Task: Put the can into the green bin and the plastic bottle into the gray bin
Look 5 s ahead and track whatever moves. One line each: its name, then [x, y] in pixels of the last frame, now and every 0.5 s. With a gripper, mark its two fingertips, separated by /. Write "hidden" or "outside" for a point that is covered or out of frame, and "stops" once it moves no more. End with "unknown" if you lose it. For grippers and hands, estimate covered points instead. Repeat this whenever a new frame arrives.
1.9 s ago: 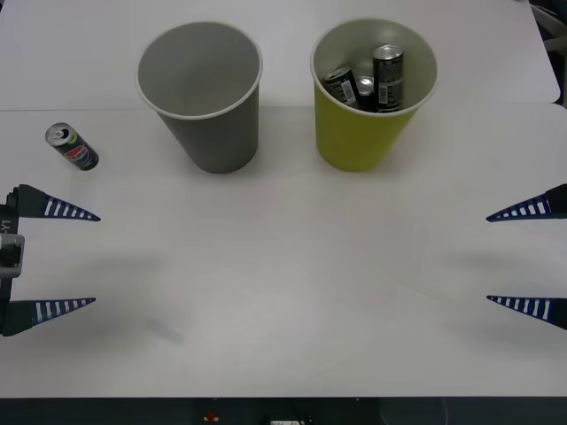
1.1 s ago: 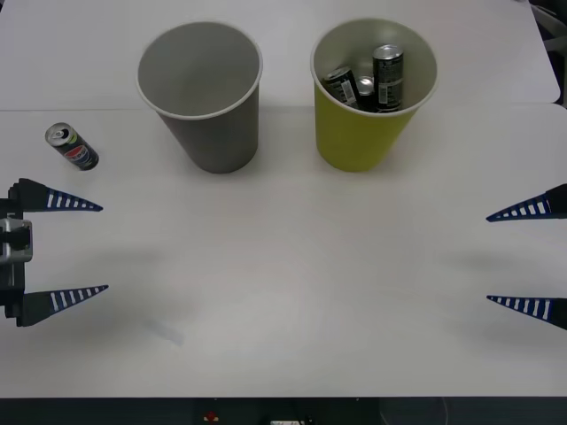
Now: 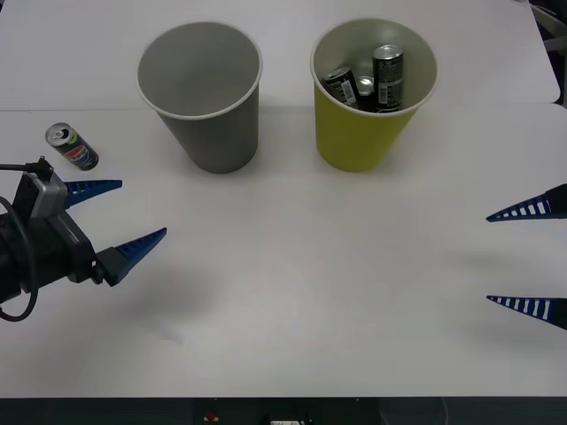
black Pepsi can: [72, 147] [72, 147] [72, 147] [72, 147] [72, 147] [72, 147] [72, 147] [72, 147] [73, 147] [76, 145] [82, 138]
robot's left gripper: [161, 230]/[119, 187] [145, 210]/[91, 197] [112, 209]/[56, 207] [75, 212]/[16, 217] [80, 198]/[25, 206] [95, 175]/[44, 183] [98, 157]/[49, 167] [101, 147]/[53, 157] [106, 139]/[59, 149] [93, 143]/[68, 147] [88, 138]/[85, 139]

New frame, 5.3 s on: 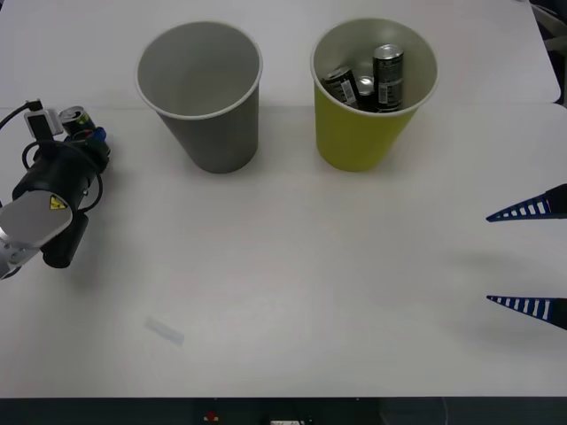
black Pepsi can: [85, 132] [80, 129] [69, 138] [47, 167] [21, 205] [46, 197] [120, 151] [196, 103] [268, 61] [309, 56] [349, 52]
robot's left gripper: [91, 131]/[88, 132] [88, 126]/[85, 126] [86, 136]/[83, 135] [66, 167]/[64, 166] [43, 211]/[41, 209] [67, 207]/[67, 204] [141, 159]/[140, 156] [220, 104]/[218, 100] [285, 64]/[283, 61] [346, 26]/[344, 23] [383, 45]/[380, 42]

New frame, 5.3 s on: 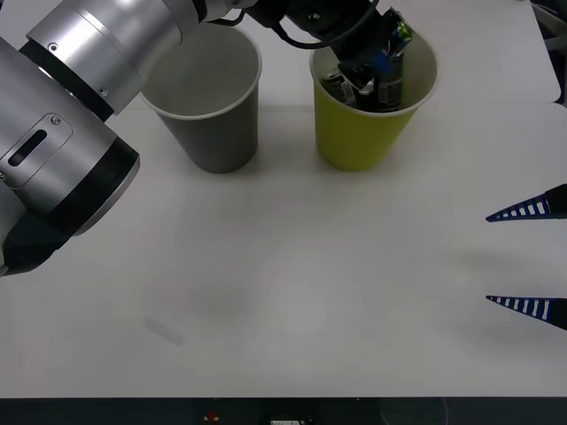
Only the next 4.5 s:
black Pepsi can: [377, 50] [378, 109] stops
robot's left gripper: [382, 57]/[376, 49] [404, 72]/[370, 27] [391, 39]/outside [340, 34]/outside [294, 77]/[270, 15] [214, 164]/[203, 95] [145, 226]/[147, 153] [99, 277]/[106, 203] [91, 308]/[98, 232] [92, 325]/[99, 248]

